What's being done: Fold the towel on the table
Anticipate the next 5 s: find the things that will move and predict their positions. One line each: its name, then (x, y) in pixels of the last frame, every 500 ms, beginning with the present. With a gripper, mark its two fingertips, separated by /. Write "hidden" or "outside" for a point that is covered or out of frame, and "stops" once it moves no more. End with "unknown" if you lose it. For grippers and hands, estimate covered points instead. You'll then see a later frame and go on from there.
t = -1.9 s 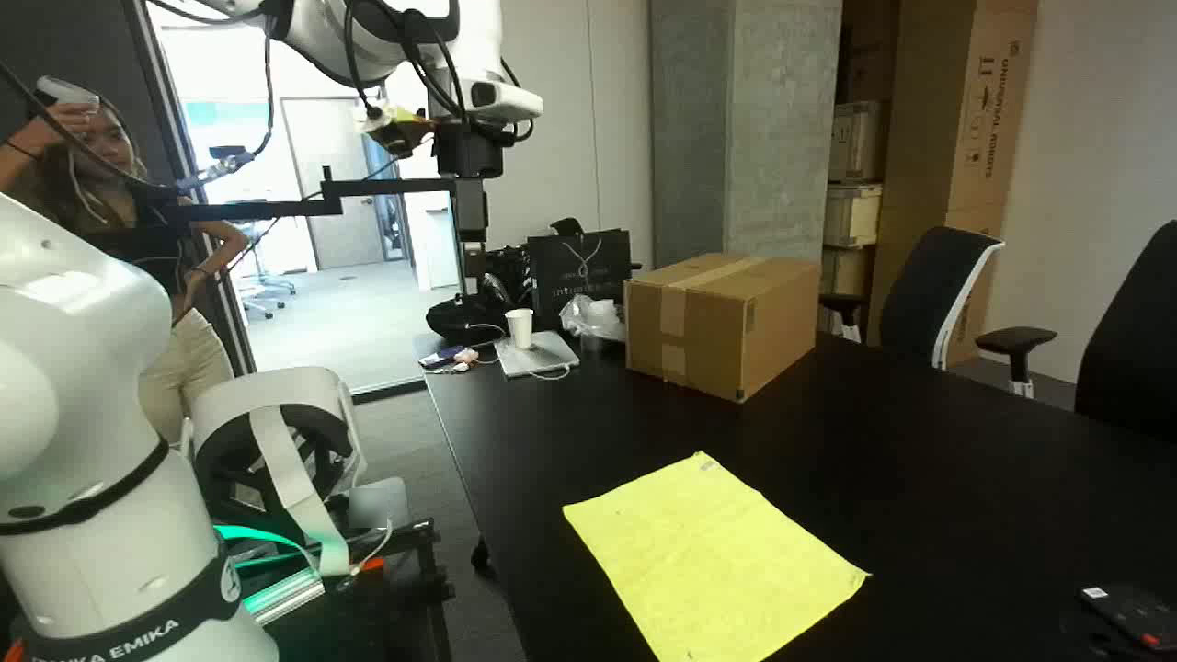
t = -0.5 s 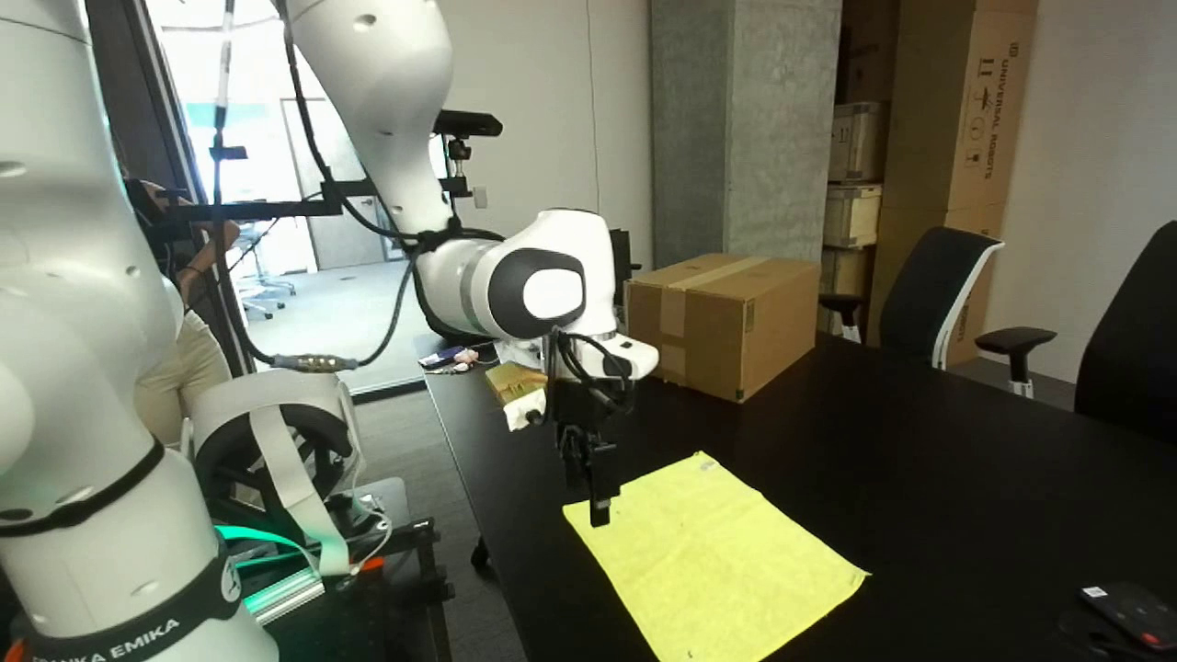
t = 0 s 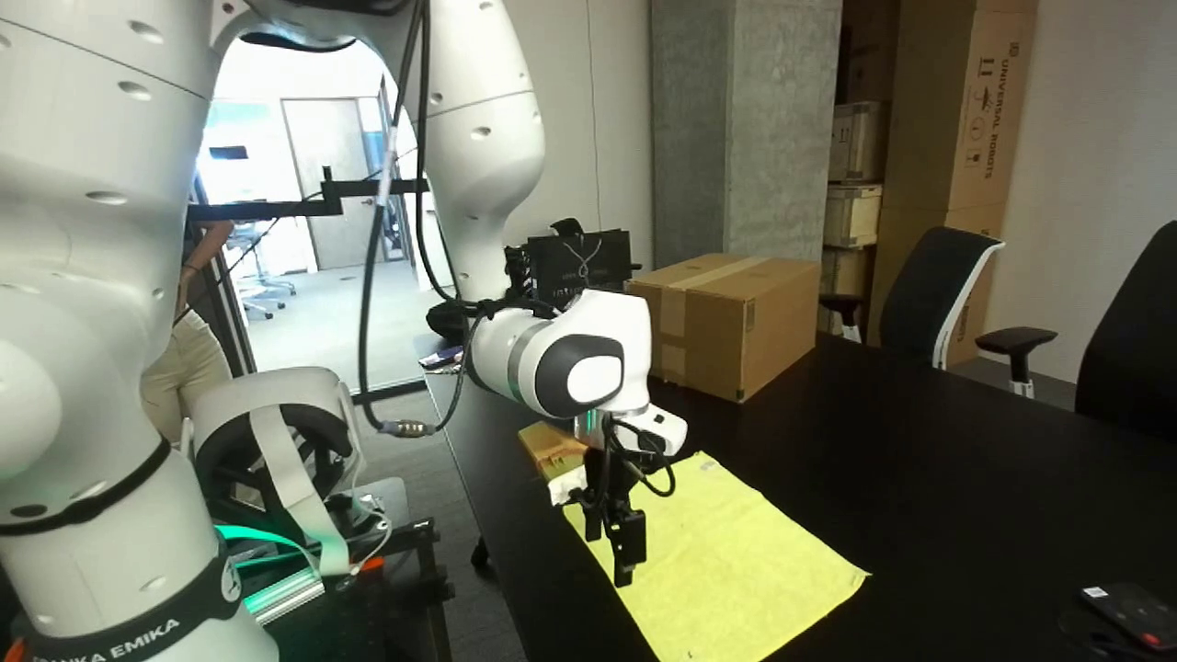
yellow towel: (712, 561) (712, 561) (712, 561) (712, 561) (712, 564) (712, 566) (703, 579) (706, 586) (714, 589) (728, 582) (743, 576)
gripper: (623, 582)/(594, 541) (662, 612)/(626, 569) (709, 642)/(666, 593) outside/(678, 628) outside/(683, 637) (691, 653)/(681, 641) outside outside (697, 625)/(696, 623) (773, 575)/(772, 573) (798, 557)/(797, 556)

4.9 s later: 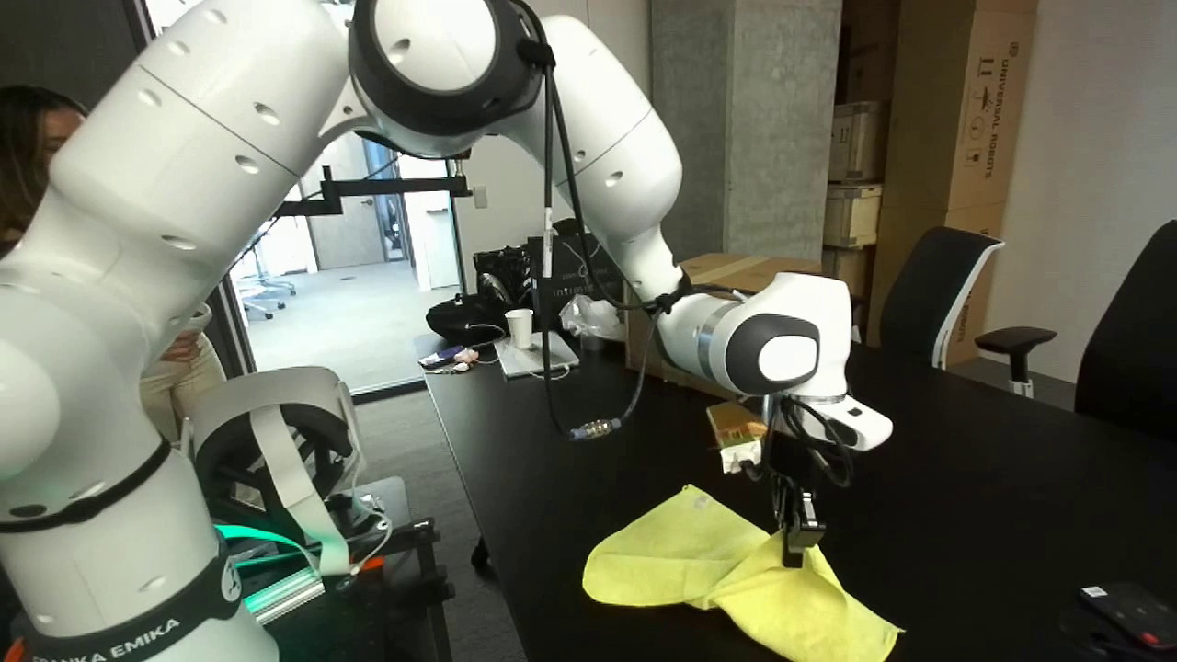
yellow towel: (739, 577) (754, 572) (754, 574) (754, 576) (754, 576) (754, 576) (754, 576) (754, 576) (754, 576) (757, 576) (764, 577)
gripper: (794, 568)/(793, 566) (808, 526)/(806, 517) (789, 532)/(784, 501) (658, 543)/(657, 509) (598, 545)/(588, 512) (600, 553)/(576, 522) (610, 571)/(580, 539) (621, 587)/(590, 553) (636, 595)/(604, 559) (637, 594)/(612, 567) (640, 578)/(634, 572)

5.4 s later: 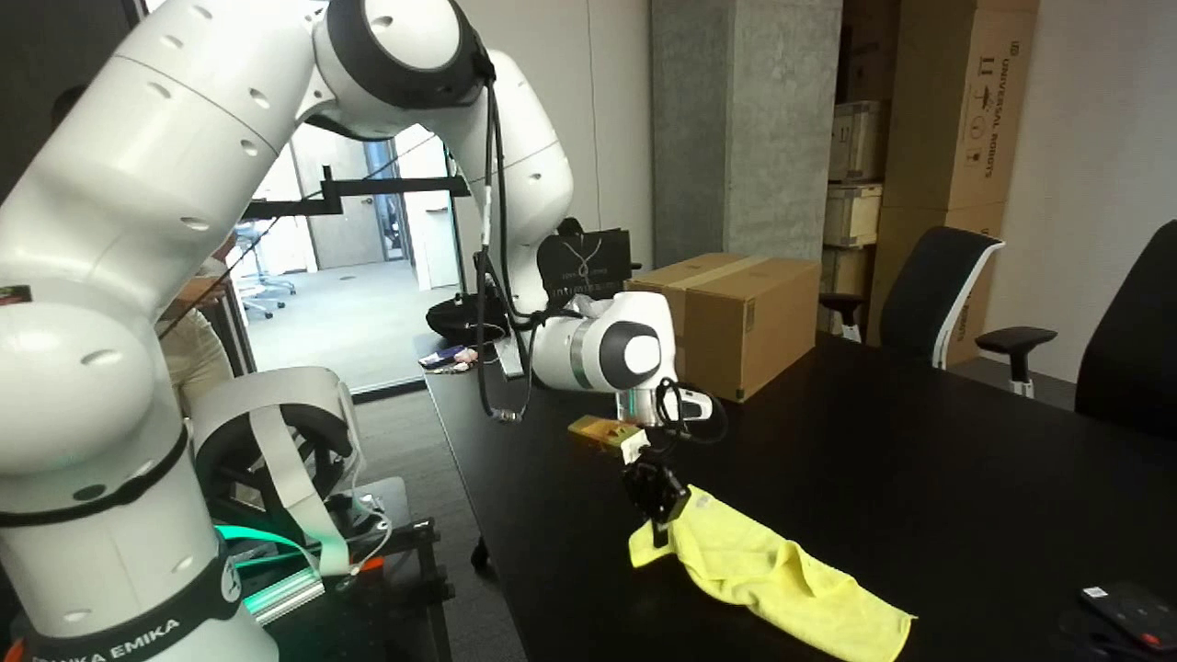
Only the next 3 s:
gripper: (661, 546)/(658, 545) (712, 472)/(709, 472) (732, 458)/(717, 461) (759, 464)/(726, 462) (712, 439)/(688, 429) (647, 361)/(633, 355) (576, 287)/(571, 288)

